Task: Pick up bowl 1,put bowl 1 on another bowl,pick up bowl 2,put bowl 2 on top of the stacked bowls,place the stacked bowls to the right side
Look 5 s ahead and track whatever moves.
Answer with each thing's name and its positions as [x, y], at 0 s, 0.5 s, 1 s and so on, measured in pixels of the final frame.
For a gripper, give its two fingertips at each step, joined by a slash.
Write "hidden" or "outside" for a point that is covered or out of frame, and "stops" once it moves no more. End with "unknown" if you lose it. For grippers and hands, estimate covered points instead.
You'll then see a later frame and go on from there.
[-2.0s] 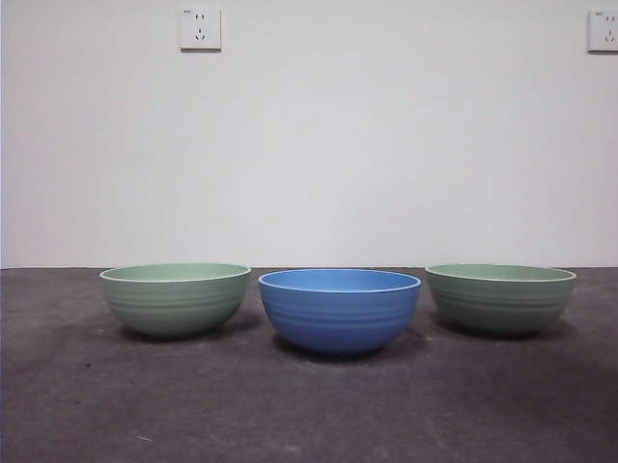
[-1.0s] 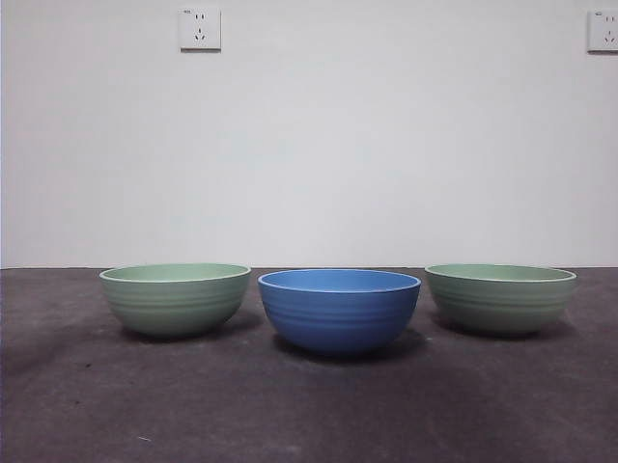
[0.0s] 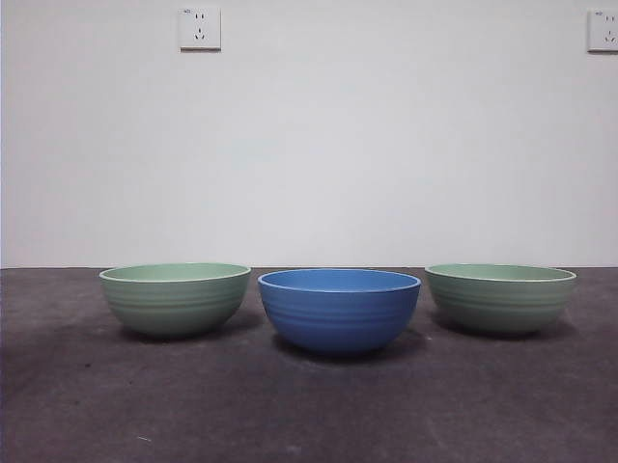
green bowl: [500, 299] [500, 299] [500, 299] [500, 299] [500, 299] [499, 293] [469, 253] [365, 210] [344, 276] [340, 284] [340, 284]
left gripper: outside outside outside outside outside outside outside outside outside [64, 118]/[11, 147] [132, 237]/[56, 262]
right gripper: outside outside outside [560, 117]/[616, 152] [525, 233]/[608, 260] [535, 282]/[576, 292] [526, 250]/[535, 253] [422, 203]/[431, 207] [398, 260]/[412, 263] [389, 182]/[427, 195] [446, 14]/[488, 39]

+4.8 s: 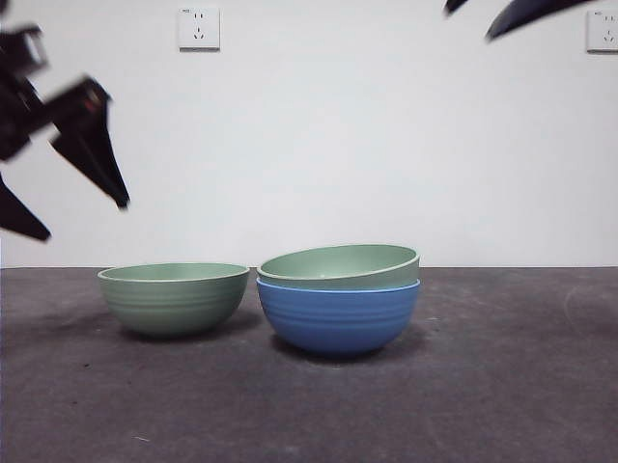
green bowl: [340, 284] [340, 284] [340, 284] [340, 284] [339, 284] [340, 284] [340, 284] [340, 284] [340, 284] [341, 284] [372, 199]
green bowl: [175, 300] [175, 299] [187, 249] [244, 209] [326, 220] [338, 269] [338, 269] [338, 269] [338, 269] [341, 264] [374, 179]
blue bowl: [339, 312] [339, 312] [339, 312] [339, 312] [338, 312] [340, 312] [340, 312] [340, 312] [340, 312] [339, 310] [370, 223]
left gripper: [126, 206]/[48, 238] [142, 287]/[70, 301] [144, 242]/[111, 249] [192, 205]/[183, 208] [271, 217]/[263, 220] [298, 250]/[269, 266] [290, 153]/[246, 169] outside outside outside outside
right gripper: [446, 14]/[488, 39] outside outside outside outside outside [512, 19]/[582, 62] [387, 208]/[471, 248] [380, 272]/[425, 301] [392, 279]/[418, 300] [422, 198]/[446, 218]

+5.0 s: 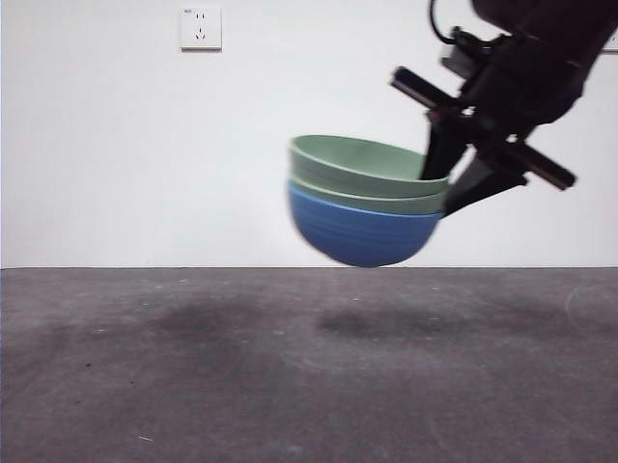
green bowl: [367, 197] [488, 243] [485, 264] [484, 281] stops
green bowl: [369, 177] [488, 226] [485, 248] [483, 264] stops
blue bowl: [365, 221] [486, 265] [485, 285] [484, 301] stops
right gripper: [417, 196]/[441, 217] [537, 239]/[561, 252] [527, 266]/[560, 284] [526, 245]/[568, 266] [547, 103]/[593, 126] outside outside outside outside outside outside

